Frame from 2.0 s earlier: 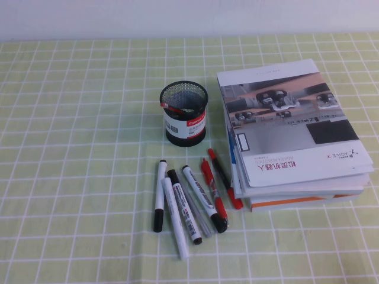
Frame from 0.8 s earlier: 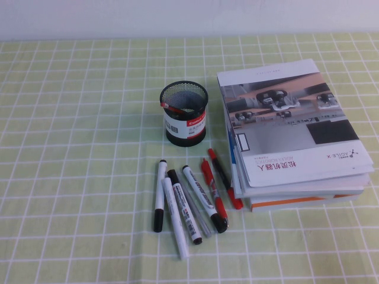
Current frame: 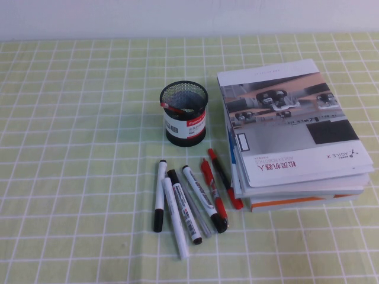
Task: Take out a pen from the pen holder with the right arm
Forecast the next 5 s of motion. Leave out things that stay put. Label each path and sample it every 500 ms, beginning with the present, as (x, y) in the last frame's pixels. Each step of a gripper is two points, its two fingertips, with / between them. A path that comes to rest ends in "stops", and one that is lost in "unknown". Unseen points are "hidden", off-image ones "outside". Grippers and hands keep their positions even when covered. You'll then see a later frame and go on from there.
red pencil: (180, 111) (180, 111) (180, 111) (180, 111) (179, 111) (179, 111) (178, 103) (178, 84) (183, 59) (156, 142) (137, 190)
black mesh pen holder: (184, 114) (184, 114) (184, 114) (184, 114) (184, 114) (184, 114) (182, 114) (178, 117) (175, 118) stops
black robot gripper: outside outside (201, 141)/(224, 115) (158, 125)/(182, 95) (158, 118)/(176, 98) (159, 111)/(170, 100) (160, 95)/(166, 89) (160, 66)/(167, 59) (175, 39)/(183, 34) (156, 108)/(163, 105) (135, 155)/(142, 153)

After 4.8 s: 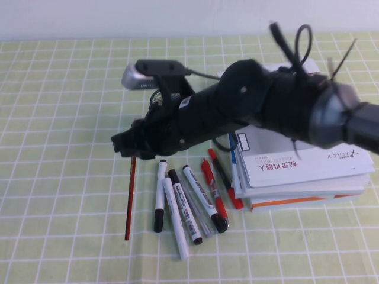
red pencil: (131, 189) (147, 192) (147, 199) (147, 205) (145, 204) stops
black robot gripper: (130, 153)/(137, 151) (141, 158)/(149, 156) (142, 164)/(150, 163) (141, 169)/(149, 168) (141, 176)/(158, 174) (161, 155)/(184, 153) (258, 203)/(277, 189) (300, 235)/(318, 218) outside outside outside

